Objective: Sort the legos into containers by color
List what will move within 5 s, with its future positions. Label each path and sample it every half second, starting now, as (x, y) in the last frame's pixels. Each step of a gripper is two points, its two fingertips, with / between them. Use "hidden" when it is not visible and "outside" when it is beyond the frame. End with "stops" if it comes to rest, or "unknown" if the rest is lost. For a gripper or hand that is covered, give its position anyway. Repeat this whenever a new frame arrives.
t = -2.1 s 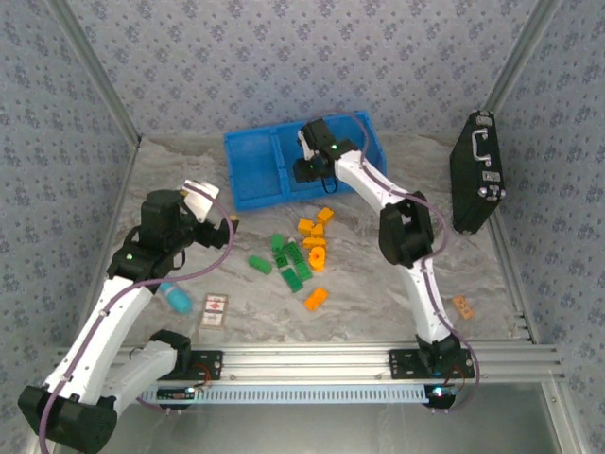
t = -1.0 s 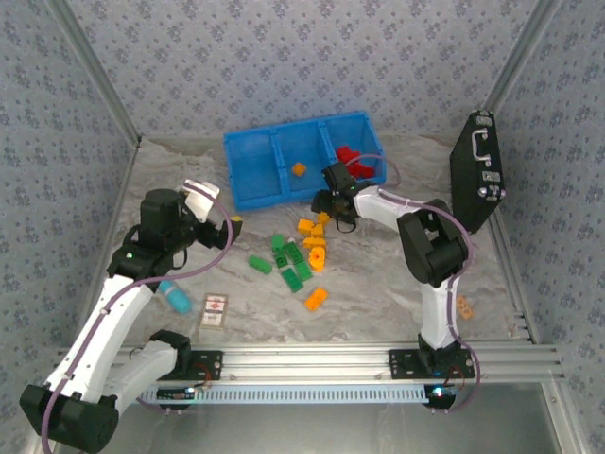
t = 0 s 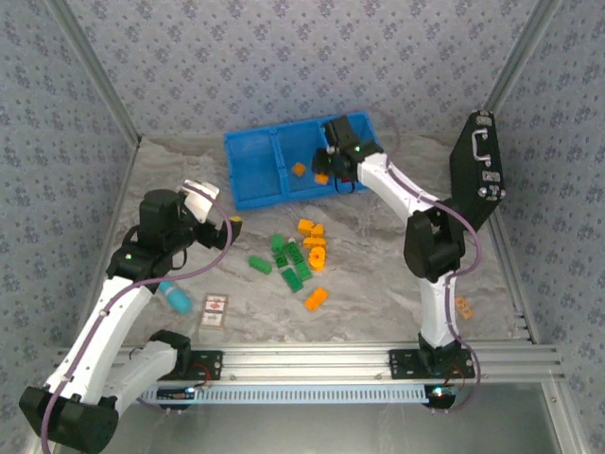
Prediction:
small orange lego brick: (322, 176) (309, 168) (320, 177) hidden (322, 177) (322, 177) (322, 177) (322, 177) (322, 177) hidden hidden
robot's right gripper: (319, 167)/(328, 169) (300, 159)/(311, 157) (302, 169)/(321, 162) (294, 192)/(307, 180) (289, 225)/(298, 210) (298, 239)/(308, 222) (298, 234)/(309, 217) (302, 234)/(312, 219) (307, 229)/(313, 221) (309, 167)/(317, 162) (302, 168)/(315, 163)

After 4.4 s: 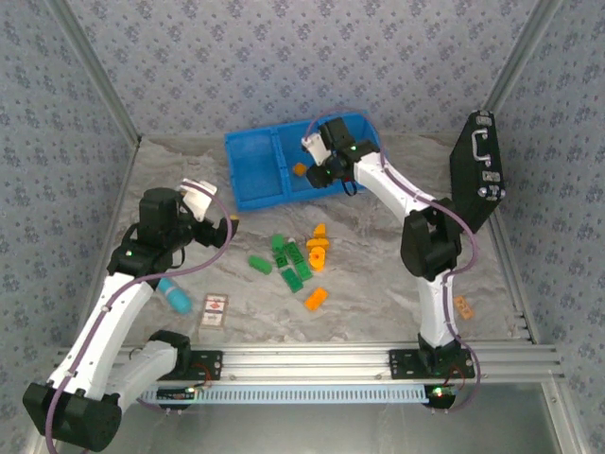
small orange lego brick: (320, 231) (320, 231) (320, 231) (320, 231) (320, 231) hidden hidden hidden (316, 184) hidden (318, 184)
robot's right gripper: (313, 179)/(321, 173) (301, 165)/(313, 161) (309, 174)/(326, 169) (316, 211)/(338, 209) (311, 226)/(333, 226) (316, 232)/(330, 232) (320, 218)/(330, 218) (308, 165)/(317, 163) (305, 170)/(323, 168) (302, 210)/(333, 206) (303, 239)/(335, 235)

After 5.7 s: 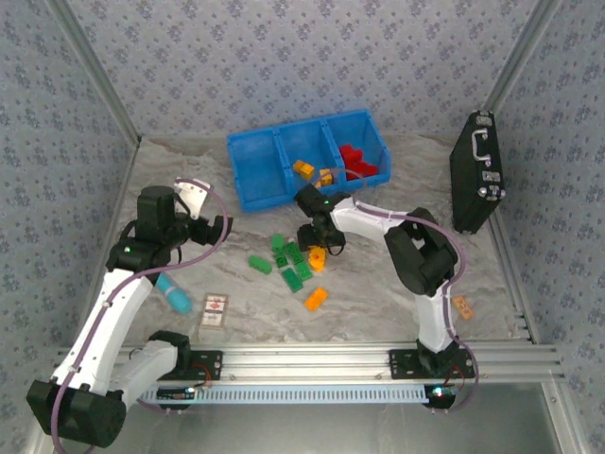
curved orange lego brick: (319, 244) hidden hidden (305, 184) (299, 182) stops
round orange lego piece: (318, 258) (318, 258) (318, 258) (318, 258) (318, 258) (318, 258) (318, 258) (319, 259) (324, 257) (327, 228) (320, 184)
robot's right gripper: (308, 246)/(331, 242) (314, 243)/(333, 239) (305, 180)/(324, 176) (302, 183)/(325, 178) (307, 187)/(330, 182) (313, 228)/(339, 230) (303, 250)/(330, 254) (306, 258)/(328, 260) (314, 257)/(328, 258) (322, 230)/(335, 231) (314, 169)/(326, 170)

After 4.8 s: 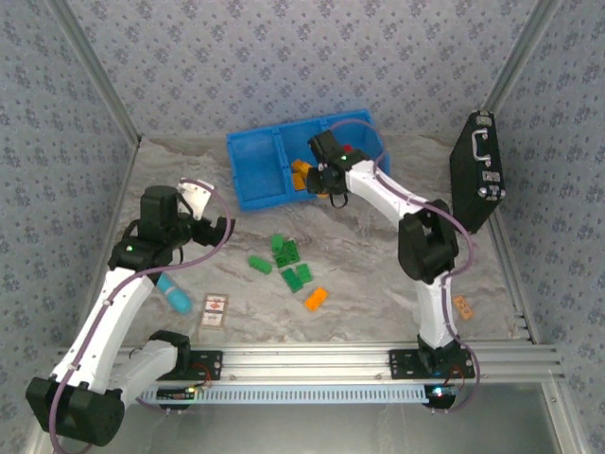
round orange lego piece: (323, 186) (314, 180) stops
long orange lego brick: (316, 299) (316, 299) (316, 299) (316, 299) (316, 299) (316, 299) (319, 302) (338, 256) (326, 186) (316, 170) (318, 175)
robot's left gripper: (195, 203)/(229, 218) (195, 205)/(229, 219) (196, 205)/(229, 219) (201, 204)/(234, 219) (198, 201)/(232, 218) (195, 201)/(230, 219) (193, 199)/(229, 217) (195, 199)/(230, 217) (199, 203)/(233, 215) (217, 237)/(245, 225) (233, 262)/(256, 244)
robot's right gripper: (315, 186)/(328, 186) (307, 162)/(323, 162) (305, 172)/(326, 172) (323, 227)/(344, 235) (325, 277)/(345, 291) (316, 285)/(338, 300) (314, 294)/(331, 305) (335, 270)/(344, 275) (322, 163)/(331, 165) (311, 164)/(324, 164) (299, 167)/(317, 166)

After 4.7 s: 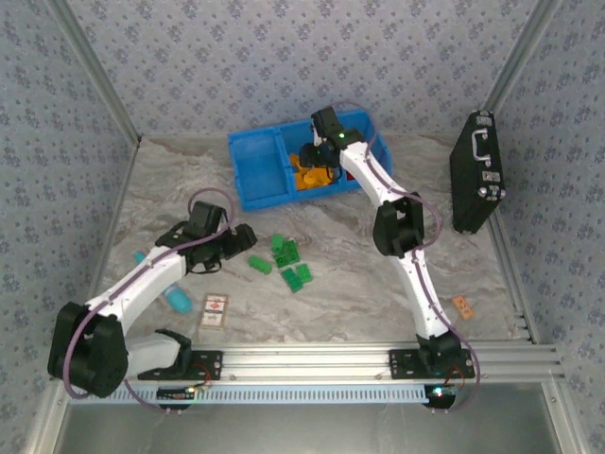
rounded green lego brick: (260, 264) (260, 264) (253, 272) (257, 247) (262, 200) (261, 176) (258, 174) stops
robot's left gripper: (223, 255)/(250, 239) (239, 268)/(261, 249) (246, 274)/(255, 266) (254, 262)/(259, 257) (256, 186)/(261, 181) (262, 174)/(273, 164) (265, 165)/(279, 153) (249, 157)/(269, 146) (197, 202)/(225, 196) (175, 232)/(210, 232) (169, 231)/(208, 233)
robot's right gripper: (306, 161)/(322, 160) (295, 161)/(314, 158) (297, 147)/(316, 140) (317, 166)/(338, 159) (314, 245)/(333, 241) (297, 265)/(315, 259) (298, 275)/(316, 268) (301, 273)/(312, 268) (304, 272)/(313, 269) (282, 198)/(291, 194) (272, 168)/(281, 164)

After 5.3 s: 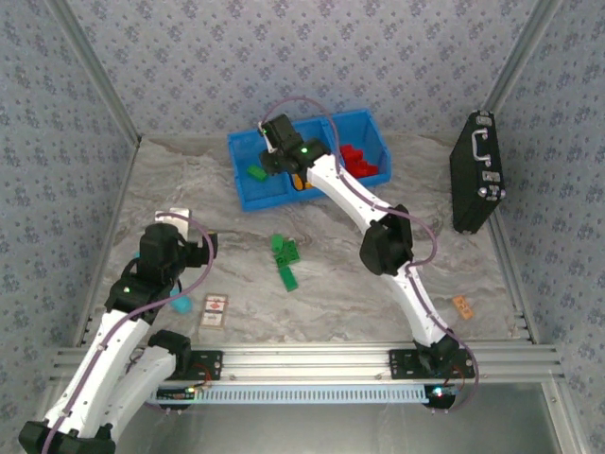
green lego piece: (278, 243) (278, 243) (278, 243) (278, 243) (278, 243) (278, 243) (278, 243) (278, 243) (279, 243) (279, 231) (276, 213)
robot's left gripper: (170, 233)/(209, 234) (171, 233)/(209, 234) (174, 233)/(211, 235) (170, 233)/(208, 234) (163, 231)/(202, 231) (158, 231)/(198, 231) stops
robot's right gripper: (269, 160)/(278, 157) (257, 159)/(266, 156) (254, 171)/(264, 168) (249, 175)/(260, 170) (253, 190)/(265, 184) (257, 215)/(271, 212) (269, 237)/(285, 236) (270, 240)/(286, 239) (273, 243)/(286, 240) (277, 238)/(286, 235) (268, 192)/(277, 190)

